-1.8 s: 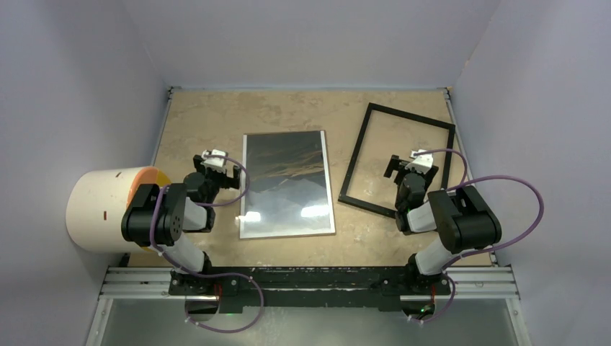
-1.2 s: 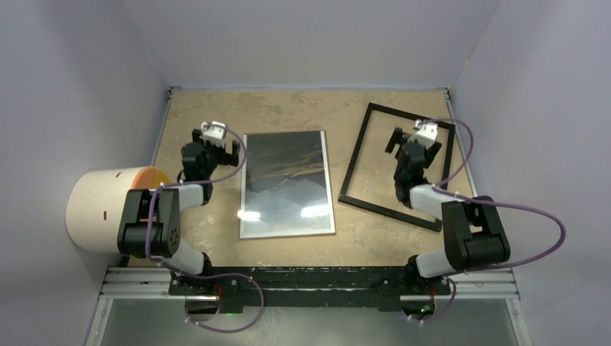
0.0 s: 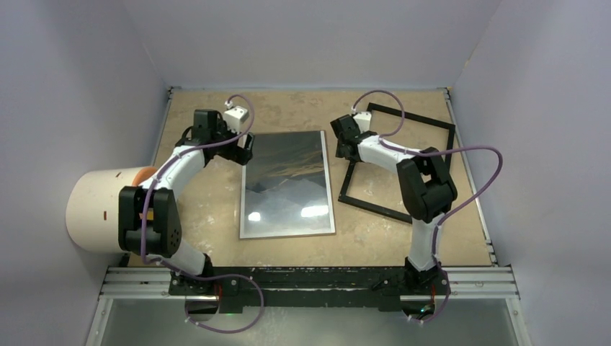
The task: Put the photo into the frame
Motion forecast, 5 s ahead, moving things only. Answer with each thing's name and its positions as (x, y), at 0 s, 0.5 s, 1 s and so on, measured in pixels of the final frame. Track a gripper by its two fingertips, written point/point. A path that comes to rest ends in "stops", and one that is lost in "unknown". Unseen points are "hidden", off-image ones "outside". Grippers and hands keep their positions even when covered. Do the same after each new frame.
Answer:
wooden picture frame with black front: (401, 163) (399, 163) (385, 167) (371, 172) (357, 168) (329, 151) (296, 138) (279, 141) (298, 144) (314, 150) (314, 160)
landscape photo: (285, 184) (285, 184) (281, 185) (274, 187) stops
clear plastic sheet: (285, 184) (285, 184) (280, 185) (273, 187) stops
brown backing board: (285, 184) (285, 184) (281, 185) (274, 187) stops
robot's left gripper: (229, 145)/(252, 156) (232, 149)/(255, 161) (232, 148)/(254, 161) (231, 148)/(253, 161) (231, 147)/(253, 159) (231, 136)/(254, 148) (212, 123)/(238, 129) (198, 121)/(227, 124) (222, 142)/(248, 149) (224, 156)/(248, 169) (234, 156)/(256, 171)
robot's right gripper: (347, 153)/(366, 156) (349, 156)/(358, 158) (338, 164)/(343, 164) (321, 175)/(326, 176) (321, 163)/(326, 164) (299, 135)/(304, 137) (276, 112)/(279, 116) (266, 118)/(267, 122) (309, 113)/(310, 121) (339, 134)/(345, 145) (345, 157)/(351, 167)

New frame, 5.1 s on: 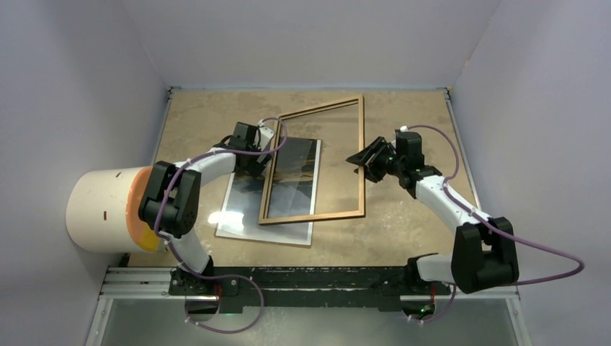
wooden picture frame with black front: (315, 162) (316, 170) (335, 173) (346, 175) (350, 175) (351, 175) (351, 175) (359, 175) (378, 182) stops
robot's left gripper: (235, 155)/(256, 171) (242, 154)/(261, 172) (258, 158)/(275, 179) (287, 149)/(301, 171) (225, 123)/(249, 136) (217, 168)/(238, 181) (217, 166)/(238, 181) (219, 166)/(240, 181) (222, 165)/(242, 182) (226, 168)/(246, 185) (230, 170)/(250, 186)
robot's right gripper: (348, 159)/(355, 169) (354, 172)/(367, 183) (363, 170)/(380, 185) (362, 170)/(378, 184) (307, 157)/(327, 161) (301, 162)/(313, 161) (305, 163)/(313, 162) (313, 162)/(315, 162) (336, 166)/(338, 167) (330, 168)/(332, 168) (323, 175)/(332, 174)

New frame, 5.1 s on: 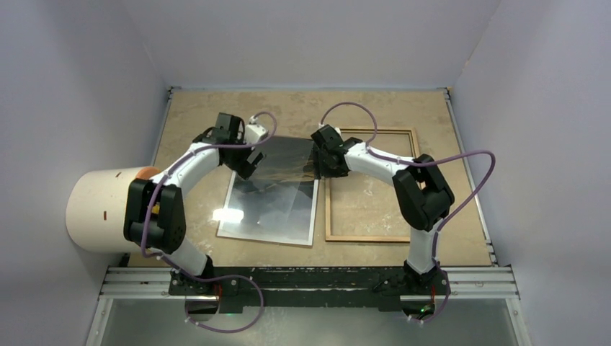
landscape photo: (272, 188) (272, 188) (272, 188) (271, 188) (261, 188) stops
clear plastic sheet: (269, 188) (269, 188) (269, 188) (269, 188) (261, 187) (259, 186) stops
brown backing board: (272, 188) (272, 188) (272, 188) (271, 188) (261, 188) stops
robot's left gripper: (231, 157)/(251, 174) (194, 131)/(218, 145) (183, 145)/(206, 159) (187, 150)/(210, 163) (195, 150)/(218, 162) (198, 151)/(221, 163) stops
robot's right gripper: (320, 176)/(335, 175) (296, 164)/(317, 165) (300, 181)/(323, 184) (296, 181)/(318, 187) (283, 177)/(304, 186) (295, 168)/(315, 179) (295, 160)/(313, 172) (297, 161)/(309, 175) (297, 151)/(308, 163) (291, 147)/(300, 158) (287, 140)/(297, 149)

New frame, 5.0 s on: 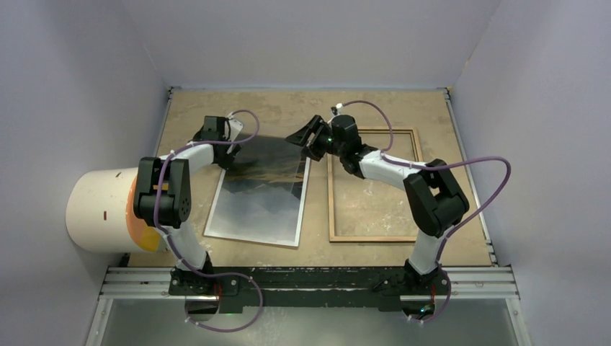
landscape photo: (262, 188) (263, 189) (264, 189) (263, 189) (262, 189) (260, 188) (254, 165) (262, 153) stops
clear plastic sheet: (258, 183) (258, 176) (316, 164) (350, 159) (362, 158) (368, 157) (368, 157) (375, 156) (387, 155) (393, 154) (392, 154)
brown backing board: (262, 188) (263, 188) (264, 188) (264, 188) (264, 188) (263, 187) (258, 164) (264, 154) stops
robot's left gripper: (202, 150)/(224, 164) (200, 152)/(223, 167) (241, 164)/(258, 185) (269, 192)/(278, 218) (299, 212)/(299, 240) (273, 220)/(269, 249) (250, 188)/(249, 217) (284, 157)/(293, 185) (307, 180)/(321, 201) (320, 182)/(335, 201) (315, 177)/(331, 196)
robot's right gripper: (287, 139)/(296, 149) (295, 136)/(295, 136) (364, 110)/(364, 110) (395, 113)/(395, 113) (420, 106)/(420, 106) (420, 110)/(420, 110) (421, 110)/(421, 110) (430, 110)/(430, 110) (447, 104)/(447, 104) (455, 101)/(455, 101) (451, 105)/(451, 105)

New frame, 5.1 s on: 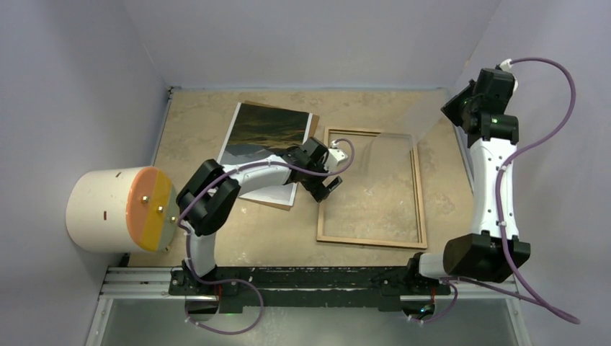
wooden picture frame with black front: (371, 185) (359, 192) stops
clear plastic sheet: (390, 154) (378, 156) (351, 126) (328, 134) (325, 184) (326, 195) (325, 196) (325, 196) (325, 196) (322, 194) (320, 192)
robot's left gripper: (309, 177)/(325, 197) (297, 174)/(309, 197) (276, 125)/(295, 148) (224, 113)/(248, 125) (232, 141)/(253, 155) (244, 163)/(261, 183) (251, 164)/(267, 185) (252, 165)/(268, 186) (257, 166)/(272, 188) (262, 166)/(275, 189) (264, 165)/(277, 189)
robot's right gripper: (447, 108)/(447, 108) (433, 112)/(433, 112) (397, 97)/(397, 97) (366, 94)/(366, 94) (366, 144)/(366, 144) (369, 158)/(380, 170) (373, 166)/(392, 181) (363, 199)/(384, 212) (358, 212)/(376, 225) (349, 211)/(362, 227) (349, 203)/(358, 215)

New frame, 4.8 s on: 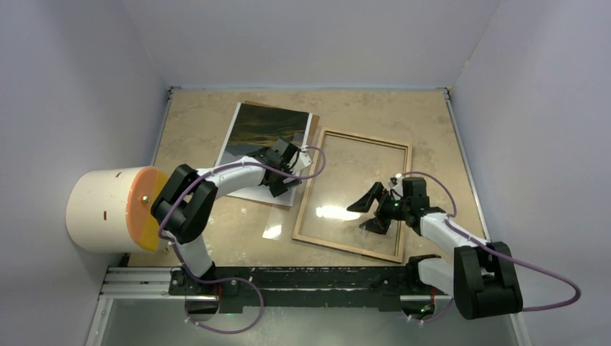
clear plastic sheet: (319, 193) (322, 190) (323, 187) (329, 183) (350, 192) (356, 194) stops
robot's left gripper: (264, 165)/(277, 189) (265, 164)/(277, 188) (267, 163)/(278, 187) (269, 162)/(280, 186) (264, 151)/(278, 173) (265, 153)/(279, 176) (266, 154)/(279, 177) (266, 154)/(280, 177) (267, 154)/(280, 177) (268, 155)/(281, 177) (270, 158)/(283, 181)
robot's right gripper: (347, 209)/(358, 224) (355, 194)/(360, 201) (349, 188)/(354, 196) (357, 180)/(357, 180) (377, 192)/(377, 192) (385, 195)/(385, 195) (385, 196)/(385, 196) (385, 195)/(385, 195) stops

